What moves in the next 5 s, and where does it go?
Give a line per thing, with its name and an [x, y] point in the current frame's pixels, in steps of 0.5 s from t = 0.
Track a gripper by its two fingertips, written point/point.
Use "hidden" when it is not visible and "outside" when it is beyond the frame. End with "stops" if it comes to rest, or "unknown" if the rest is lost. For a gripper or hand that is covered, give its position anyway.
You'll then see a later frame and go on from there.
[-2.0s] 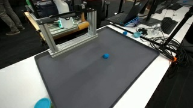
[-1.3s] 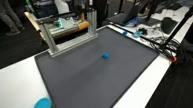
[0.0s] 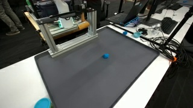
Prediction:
gripper: outside outside [77, 2]/[88, 1] [76, 2]/[86, 1] [75, 3]/[86, 1] [76, 4]/[87, 3] [77, 5]/[87, 4] [78, 7]/[87, 6] [78, 8]/[85, 7] stops

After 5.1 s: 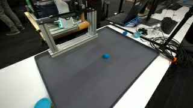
wooden roller with handle: [83, 22] [83, 22] [84, 22] [84, 22] [84, 22] [84, 22] [85, 22] [90, 19] [98, 25] [102, 34] [105, 42]
gripper: [79, 8]/[85, 7] [79, 8]/[85, 7] [79, 8]/[85, 8] [79, 8]/[85, 8] [79, 9]/[84, 8] [79, 9]/[85, 7] [79, 9]/[84, 7] [84, 2]/[89, 1] [95, 4]/[101, 3] [99, 14]/[106, 13] [102, 28]/[108, 26]

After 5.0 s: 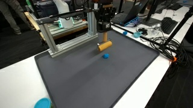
wooden roller with handle: [105, 42] [106, 45] [107, 48] [106, 49] [105, 47] [106, 43] [108, 44] [108, 47] [108, 50] [108, 52] [108, 52]
gripper: [102, 28]/[108, 26] [105, 34]/[110, 32] [105, 36]/[110, 34] [105, 37]/[110, 36] [104, 38]/[109, 36] [105, 27]/[111, 25] [106, 31]/[111, 29] [106, 37]/[111, 35] [107, 38]/[112, 36] [107, 39]/[113, 38] [107, 40]/[112, 38]

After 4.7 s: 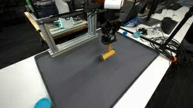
gripper: [107, 40]/[112, 38] [106, 41]/[112, 39] [106, 41]/[111, 39] [105, 42]/[111, 40] [105, 42]/[110, 40] [105, 42]/[110, 40] [104, 42]/[110, 40] [104, 42]/[109, 40] [103, 41]/[109, 40] [105, 43]/[111, 41] [106, 43]/[112, 41]

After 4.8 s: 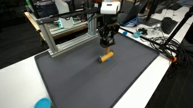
wooden roller with handle: [107, 54] [109, 56] [111, 58] [112, 58] [116, 56] [108, 48] [107, 50] [106, 52] [105, 52] [104, 51] [103, 51]
gripper: [106, 43]/[111, 41] [107, 44]/[112, 42] [109, 46]/[114, 44] [109, 46]/[114, 44] [112, 43]/[118, 41] [104, 34]/[110, 32] [103, 38]/[109, 36] [102, 40]/[108, 38] [102, 40]/[108, 38] [102, 41]/[108, 39] [101, 41]/[106, 39]

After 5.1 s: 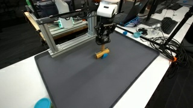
wooden roller with handle: [103, 51] [103, 50] [104, 38] [98, 34] [99, 34] [100, 34] [102, 34] [102, 35] [103, 37] [103, 39] [103, 42]
gripper: [101, 41]/[106, 39] [101, 40]/[106, 38] [101, 23]/[106, 21] [98, 22]/[101, 20] [97, 24]/[99, 22] [103, 21]/[103, 19] [107, 17]/[105, 16] [109, 21]/[106, 19] [112, 21]/[108, 19] [105, 25]/[101, 23] [104, 28]/[101, 26]

